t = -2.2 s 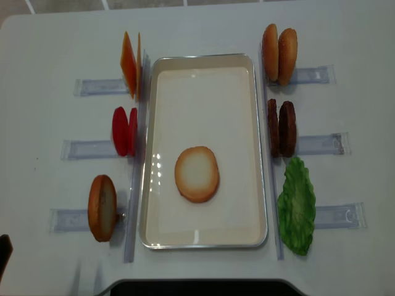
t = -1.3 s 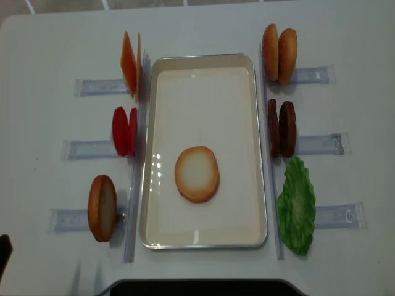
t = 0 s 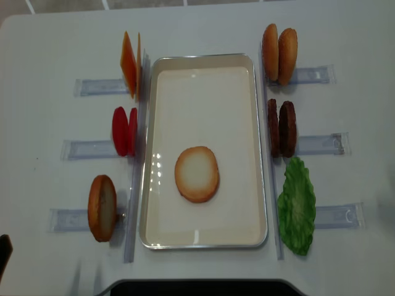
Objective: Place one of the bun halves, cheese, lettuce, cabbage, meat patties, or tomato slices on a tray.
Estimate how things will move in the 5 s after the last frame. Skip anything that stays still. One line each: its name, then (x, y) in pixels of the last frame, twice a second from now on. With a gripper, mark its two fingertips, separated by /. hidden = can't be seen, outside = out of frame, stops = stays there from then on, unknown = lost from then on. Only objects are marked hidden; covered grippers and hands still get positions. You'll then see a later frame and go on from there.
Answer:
green lettuce leaf: (300, 205) (300, 205) (300, 205) (300, 205) (300, 205) (300, 205) (299, 204) (298, 197) (293, 188) (233, 176) (180, 176)
right gripper: outside outside (330, 190)/(356, 200) (297, 195)/(325, 212) (275, 184)/(302, 200) (271, 186)/(298, 201) (272, 187)/(296, 197) (274, 179)/(295, 187) (274, 169)/(291, 175) (230, 162)/(240, 167) (191, 162)/(197, 168)

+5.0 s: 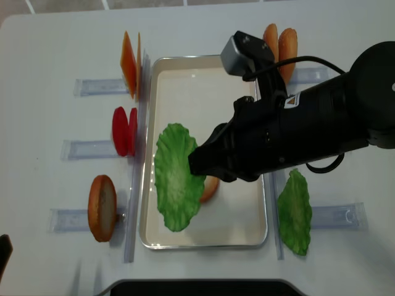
green lettuce leaf: (180, 177) (188, 169) (194, 167) (193, 178) (191, 183) (185, 184) (179, 183) (183, 175) (187, 167) (190, 159) (189, 161)
right gripper: (191, 162)/(197, 168) (196, 156)/(200, 161) (200, 155)/(203, 160) (198, 165)/(201, 170) (196, 168)/(199, 173) (191, 168)/(194, 173) (185, 167)/(188, 172) (188, 160)/(192, 165) (192, 152)/(195, 157) (196, 145)/(199, 150) (194, 147)/(197, 152)

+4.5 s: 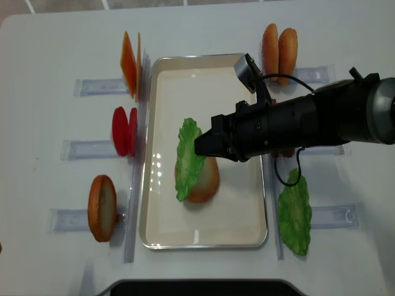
green lettuce leaf: (190, 159) (189, 161) (187, 162) (187, 162) (187, 162) (188, 161) (190, 162) (193, 165) (196, 167) stops
right gripper: (196, 145)/(199, 150) (194, 147)/(197, 152) (193, 149)/(196, 153) (193, 149)/(196, 154) (194, 148)/(198, 154) (195, 148)/(199, 153) (197, 149)/(206, 155) (201, 151)/(217, 159) (205, 149)/(226, 158) (211, 144)/(232, 154) (222, 149)/(245, 160)

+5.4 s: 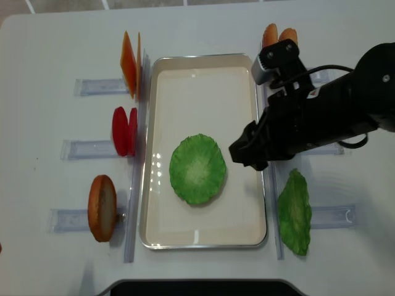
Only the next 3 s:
right gripper: (232, 154)/(256, 165) (369, 134)/(387, 145) outside outside outside outside outside

